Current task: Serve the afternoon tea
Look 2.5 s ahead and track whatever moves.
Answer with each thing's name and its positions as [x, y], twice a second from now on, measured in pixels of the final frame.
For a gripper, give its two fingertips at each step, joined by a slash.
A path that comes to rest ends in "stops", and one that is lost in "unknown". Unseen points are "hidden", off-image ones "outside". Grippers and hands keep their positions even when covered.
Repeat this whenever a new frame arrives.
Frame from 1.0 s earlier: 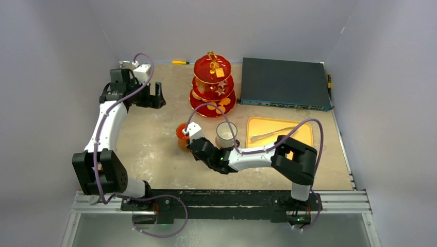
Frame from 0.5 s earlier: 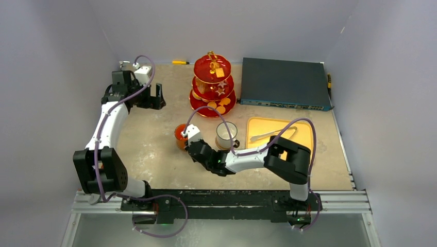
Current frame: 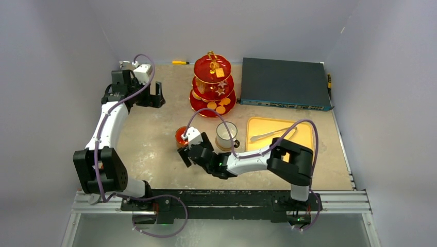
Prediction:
robot's left gripper: [148, 99]/[165, 102] [144, 96]/[161, 99] [141, 112]/[157, 112] [144, 115]/[160, 115] [148, 117]/[163, 117] [154, 116]/[171, 119]
robot's right gripper: [184, 153]/[198, 143] [207, 115]/[226, 109] [284, 93]/[301, 103] [301, 102]/[316, 114] [296, 106]/[313, 114] [284, 108]/[303, 113]

